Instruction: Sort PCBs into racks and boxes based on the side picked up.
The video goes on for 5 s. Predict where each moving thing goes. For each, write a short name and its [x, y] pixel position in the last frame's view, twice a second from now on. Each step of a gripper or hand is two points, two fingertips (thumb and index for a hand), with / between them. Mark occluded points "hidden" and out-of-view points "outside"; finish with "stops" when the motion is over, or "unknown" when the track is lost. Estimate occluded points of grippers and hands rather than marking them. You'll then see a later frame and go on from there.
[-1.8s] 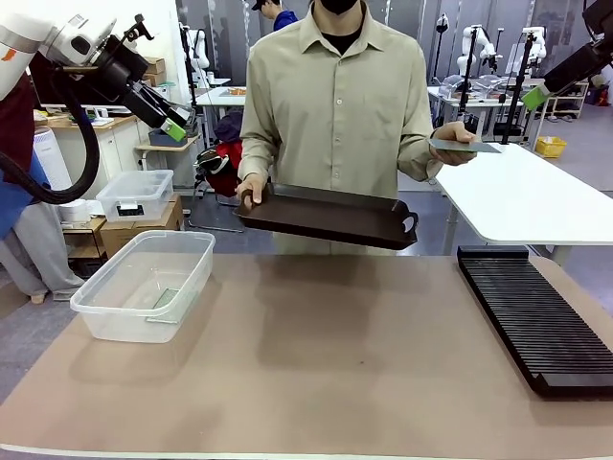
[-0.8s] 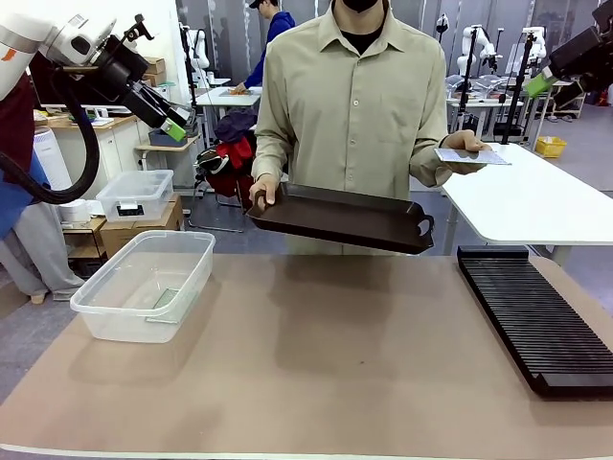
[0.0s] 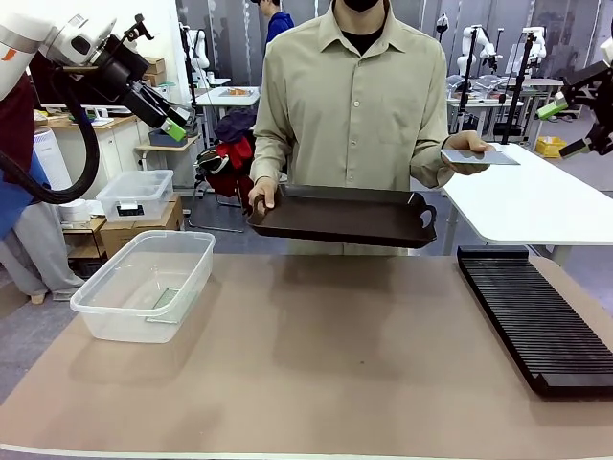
green circuit board: [480, 157] [482, 156] [480, 156] [479, 158] [479, 159] [480, 159] [482, 157] [484, 154] [487, 150] stops
hand on the right: [485, 149]/[488, 164] [486, 150]/[489, 164] [484, 149]/[488, 164] [483, 151]/[486, 166] [483, 152]/[486, 167] [483, 151]/[486, 167] [485, 150]/[488, 165] [488, 146]/[488, 162] [491, 142]/[488, 159] stops
robot's right gripper: [558, 157]/[538, 120] [553, 172]/[534, 133] [554, 170]/[535, 132] [543, 178]/[529, 137] [528, 178]/[522, 135] [513, 180]/[514, 135] [504, 176]/[508, 130] [491, 155]/[491, 152] [497, 153]/[498, 147] [503, 147]/[503, 146] [502, 149]/[503, 148]

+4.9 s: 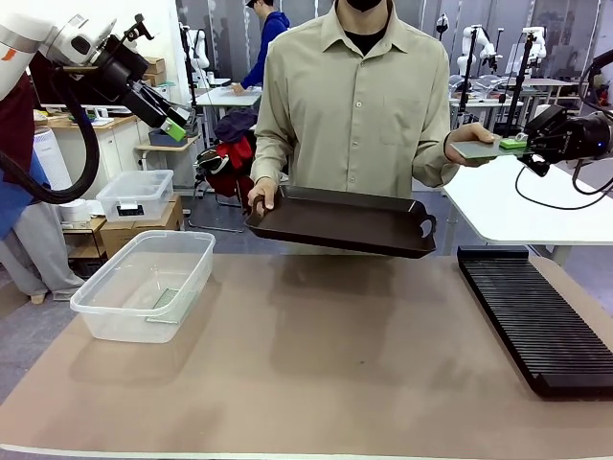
green circuit board: [489, 149] [489, 149] [489, 149] [488, 149] [491, 147] [512, 139] [530, 142] [533, 148] [541, 170] [549, 202] [551, 222]
dark brown tray: [341, 221] [343, 220] [341, 219] [342, 217] [349, 212] [354, 210] stops
hand on the right: [494, 141]/[489, 157] [493, 141]/[489, 158] [447, 179]/[454, 196] [416, 207]/[429, 221] [421, 200]/[433, 213] stops
robot's right gripper: [503, 149]/[503, 148] [502, 149]/[503, 148] [502, 149]/[503, 148] [502, 149]/[503, 148] [503, 149]/[503, 148] [530, 135]/[530, 134] [545, 141]/[546, 141] [547, 149]/[548, 149] [549, 166]/[550, 167] [566, 200]/[566, 200] [561, 225]/[561, 225]

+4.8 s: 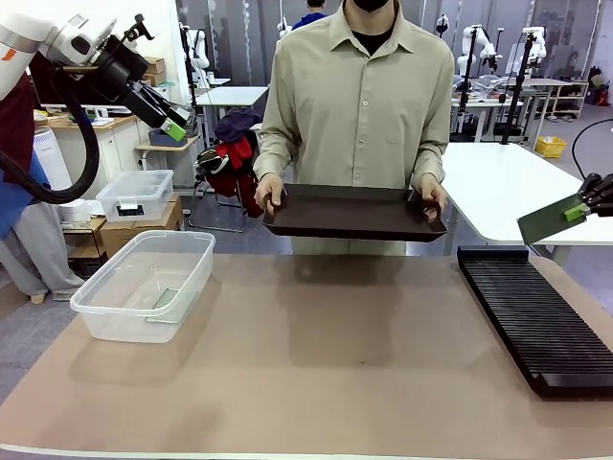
green circuit board: [552, 218] [550, 227] [547, 231] [545, 240] [542, 252] [537, 257] [531, 259] [527, 265] [524, 274] stops
robot's right gripper: [563, 216]/[564, 217] [561, 225]/[561, 226] [562, 224]/[562, 225] [554, 237]/[555, 238] [551, 250]/[552, 250] [548, 256]/[548, 256] [540, 257]/[541, 258] [536, 263]/[537, 263] [533, 272]/[533, 273] stops

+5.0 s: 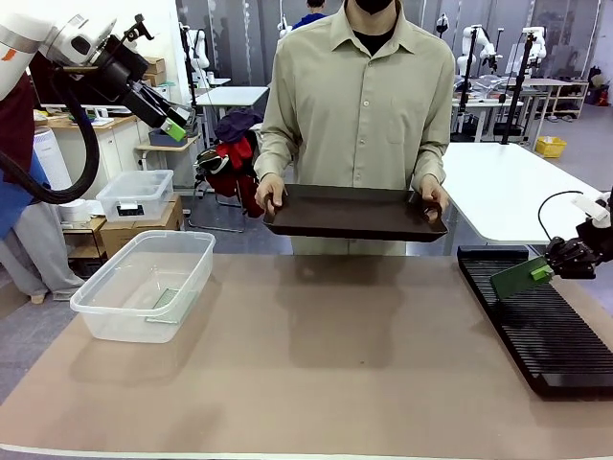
green circuit board: [522, 278] [521, 278] [520, 277] [525, 282] [532, 289] stops
robot's right gripper: [531, 276]/[531, 277] [530, 277]/[531, 277] [530, 276]/[531, 276] [531, 279]/[538, 285] [529, 277]/[547, 292] [531, 268]/[553, 286] [538, 251]/[560, 270] [544, 245]/[566, 265] [544, 245]/[566, 265] [544, 246]/[565, 266] [551, 221]/[575, 239]

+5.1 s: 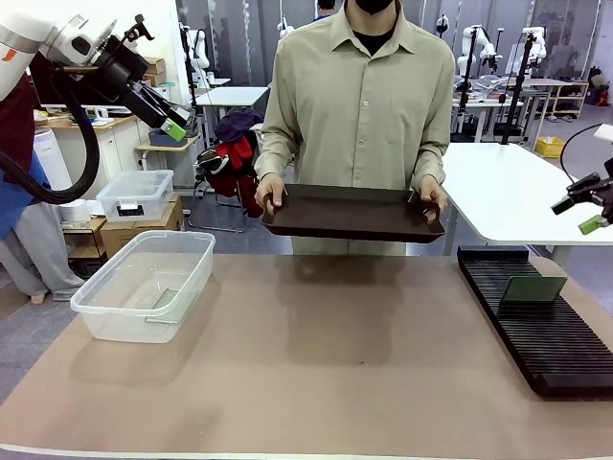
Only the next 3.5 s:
robot's right gripper: [553, 214]/[578, 231] [560, 177]/[582, 190] [557, 140]/[557, 152] [537, 155]/[534, 168] [546, 149]/[543, 162] [548, 146]/[546, 160] [556, 142]/[555, 157] [558, 140]/[556, 156]

